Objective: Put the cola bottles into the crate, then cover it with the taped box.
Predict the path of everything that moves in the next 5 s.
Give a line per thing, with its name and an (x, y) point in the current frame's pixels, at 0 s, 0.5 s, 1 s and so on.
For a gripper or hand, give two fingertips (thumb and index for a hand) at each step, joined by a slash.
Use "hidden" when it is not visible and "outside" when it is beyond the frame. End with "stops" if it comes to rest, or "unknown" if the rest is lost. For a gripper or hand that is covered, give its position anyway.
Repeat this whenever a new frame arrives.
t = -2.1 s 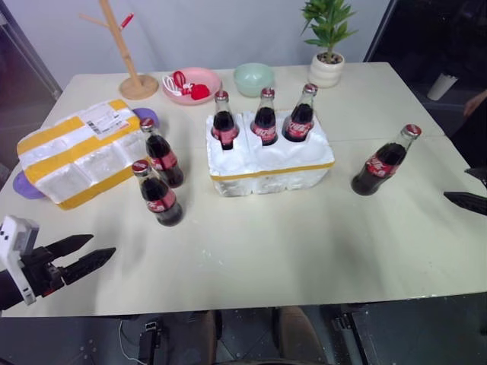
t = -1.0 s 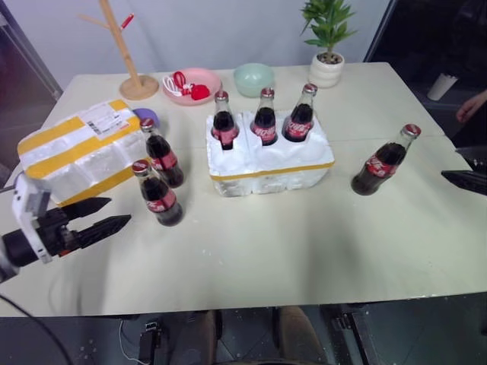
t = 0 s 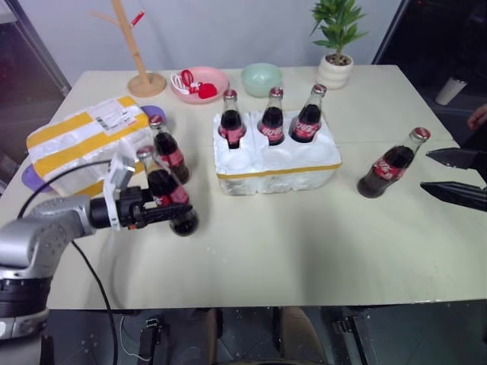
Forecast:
glass cola bottle: (168, 193) (259, 113) (274, 123) (280, 135) (285, 147) (278, 146) stops
glass cola bottle: (170, 151) (170, 151) (171, 151) (174, 151) (176, 151) (167, 153) (169, 151) (205, 81) (231, 133) (237, 149) (238, 149)
white foam box with yellow tape: (94, 148) (94, 148) (96, 147) (100, 145) (103, 143) (91, 148) (91, 148) (96, 144) (92, 147) (96, 146) (97, 146)
left gripper: (175, 191)/(193, 207) (270, 115)/(285, 132) (232, 126)/(253, 141) (176, 139)/(202, 153) (120, 151)/(152, 165) (154, 143)/(183, 159) (168, 143)/(189, 154) (212, 75)/(232, 90) (238, 124)/(252, 145) (242, 143)/(250, 174) (249, 153)/(249, 192)
right gripper: (425, 154)/(420, 185) (396, 163)/(393, 201) (385, 161)/(381, 199) (375, 160)/(372, 197) (365, 158)/(363, 195) (368, 151)/(364, 186) (368, 147)/(361, 179) (374, 152)/(364, 185) (380, 153)/(368, 185) (388, 161)/(371, 189) (408, 171)/(380, 187)

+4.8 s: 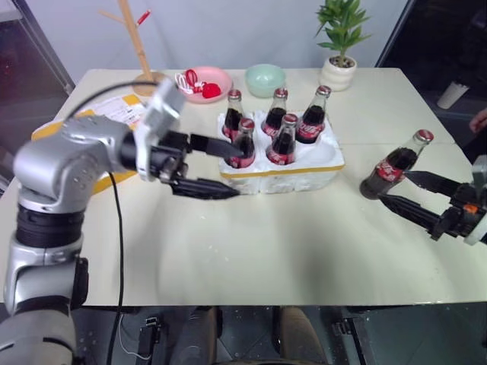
glass cola bottle: (282, 146) (276, 146) (279, 146) (271, 145) (272, 145) (271, 145) (271, 145) (274, 145) stops
glass cola bottle: (242, 149) (231, 149) (236, 149) (227, 149) (228, 149) (227, 149) (229, 149) (231, 148) stops
glass cola bottle: (394, 167) (388, 164) (393, 163) (387, 80) (337, 118) (312, 138) (311, 142) (314, 142) stops
white foam box with yellow tape: (100, 144) (91, 148) (94, 147) (84, 151) (84, 151) (84, 151) (87, 149) (91, 147) (92, 145) (90, 134) (133, 54)
left gripper: (244, 153)/(240, 192) (257, 154)/(262, 191) (258, 154)/(263, 192) (241, 142)/(252, 176) (235, 138)/(246, 171) (184, 146)/(203, 176) (96, 154)/(123, 180) (54, 157)/(76, 180) (31, 161)/(43, 176) (31, 154)/(40, 165) (46, 70)/(55, 82)
right gripper: (403, 173)/(377, 196) (415, 167)/(383, 173) (392, 160)/(369, 167) (371, 83)/(348, 94) (330, 120)/(309, 135) (331, 119)/(312, 139) (367, 108)/(349, 133) (380, 113)/(365, 143) (400, 115)/(384, 148) (410, 119)/(391, 151) (411, 129)/(392, 159)
human hand: (470, 125)/(474, 132) (463, 120)/(468, 128) (466, 122)/(471, 129) outside (462, 116)/(466, 123) (460, 115)/(464, 122) outside outside (468, 114)/(472, 120) (467, 117)/(471, 124) (464, 120)/(468, 128)

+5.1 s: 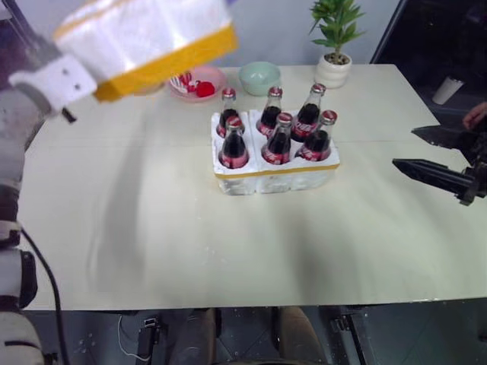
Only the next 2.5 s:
white foam box with yellow tape: (145, 34) (208, 57) (272, 79) (286, 89) (278, 117) (273, 119)
left gripper: (49, 49)/(59, 62) (113, 60)/(118, 73) (176, 71)/(178, 83) (194, 84)/(196, 103) (188, 104)/(192, 145) (155, 139)/(161, 168)
right gripper: (411, 131)/(392, 160) (410, 130)/(389, 158) (409, 129)/(386, 156) (398, 129)/(377, 155) (396, 129)/(377, 157) (405, 139)/(389, 169)
human hand: (463, 121)/(467, 129) (464, 121)/(468, 129) (466, 122)/(469, 129) (464, 121)/(468, 129) (463, 120)/(466, 128) (454, 117)/(457, 125)

